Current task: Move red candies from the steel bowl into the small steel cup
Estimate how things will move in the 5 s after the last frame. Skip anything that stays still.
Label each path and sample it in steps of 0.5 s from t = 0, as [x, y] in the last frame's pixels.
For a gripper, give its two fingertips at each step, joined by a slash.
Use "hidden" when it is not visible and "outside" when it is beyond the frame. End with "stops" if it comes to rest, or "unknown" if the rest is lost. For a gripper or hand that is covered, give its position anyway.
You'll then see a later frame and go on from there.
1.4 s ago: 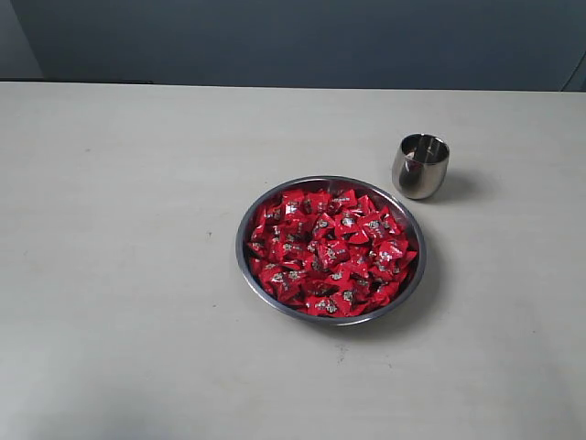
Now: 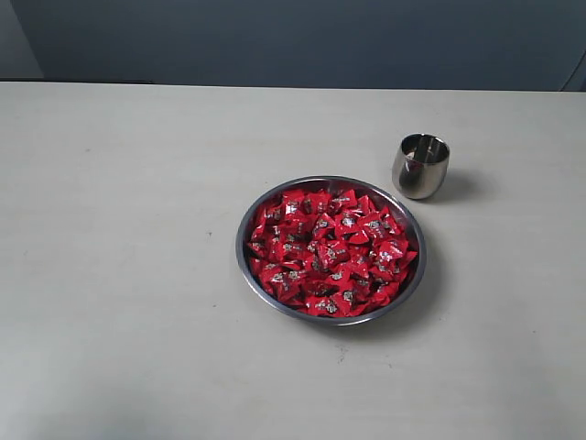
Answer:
robot's right gripper: outside [518, 30]/[518, 30] [390, 181]/[390, 181] [364, 201]/[368, 200] [354, 204]/[378, 196] [357, 228]/[381, 220] [359, 226]/[382, 217] [358, 226]/[382, 217] [354, 225]/[386, 213] [354, 238]/[385, 226] [365, 231]/[374, 228]

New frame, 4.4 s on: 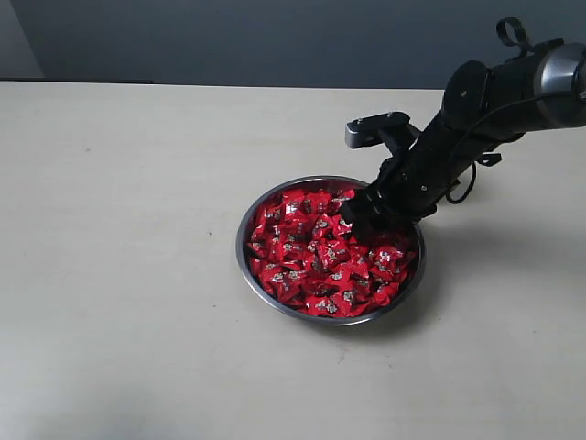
red wrapped candy: hidden [375, 234] [376, 234] [377, 236] [377, 236] [376, 228] [377, 181] [413, 137] [429, 137] hidden hidden
robot's right gripper: [354, 238]/[386, 227] [365, 233]/[374, 230] [366, 216]/[374, 213] [361, 235]/[376, 230] [361, 235]/[375, 230] [368, 234]/[369, 234] [353, 172]/[353, 172] [409, 112]/[409, 111] [416, 134]/[416, 134] [407, 140]/[424, 136] [399, 119]/[404, 118]

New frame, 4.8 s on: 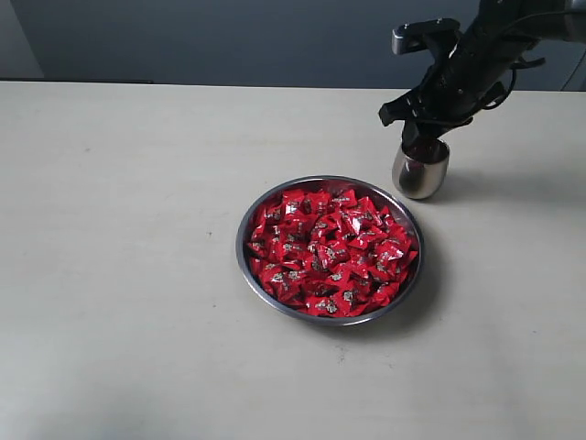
robot's right gripper: [405, 141]/[424, 136] [357, 142]/[372, 139] [343, 216]/[359, 205] [387, 244]/[405, 232] [381, 243]/[400, 233] [382, 246]/[401, 236] [381, 246]/[400, 235] [379, 246]/[398, 236] [381, 263]/[400, 253] [387, 260]/[392, 258] [389, 241]/[390, 241]

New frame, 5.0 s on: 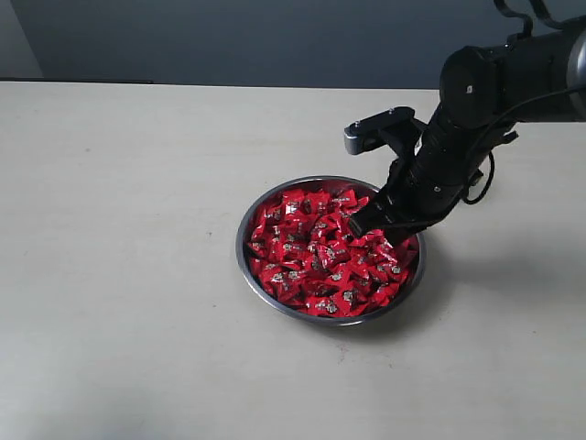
red wrapped candy: [394, 248] [399, 180] [410, 151] [417, 138] [419, 145] [420, 151] [420, 156] stops
robot's right gripper: [389, 241]/[390, 241] [401, 175]/[401, 175] [445, 105]/[445, 104] [424, 129]/[425, 129] [426, 134]/[427, 133] [415, 139]/[439, 131] [386, 153]/[411, 149] [348, 176]/[373, 170] [329, 184]/[353, 176] [312, 194]/[334, 185] [311, 204]/[333, 195]

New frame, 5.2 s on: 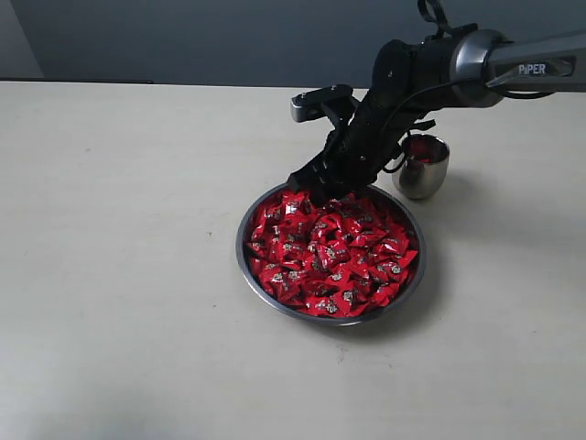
red wrapped candy: [318, 204] [318, 204] [316, 196] [346, 163] [405, 123] [419, 129] [420, 147] [420, 153] stops
robot's right gripper: [311, 204]/[333, 196] [311, 203]/[329, 196] [313, 186]/[313, 186] [336, 156]/[336, 156] [423, 96]/[423, 96] [421, 119]/[421, 119] [423, 123]/[425, 122] [407, 132]/[427, 129] [336, 150]/[355, 147] [303, 174]/[322, 169] [291, 192]/[309, 188]

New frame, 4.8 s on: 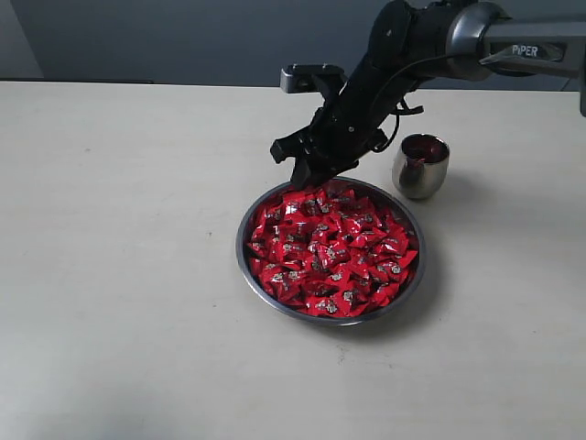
red wrapped candy: [293, 203] [293, 205] [293, 208] [292, 212] [290, 214] [294, 205] [309, 179] [360, 139] [396, 136] [421, 141] [425, 145]
robot's right gripper: [292, 187]/[311, 183] [289, 200]/[307, 197] [283, 200]/[301, 198] [275, 210]/[293, 208] [279, 213]/[280, 213] [285, 204]/[285, 204] [299, 176]/[299, 176] [349, 126]/[349, 126] [423, 111]/[423, 111] [420, 130]/[420, 130] [419, 130]/[428, 128]

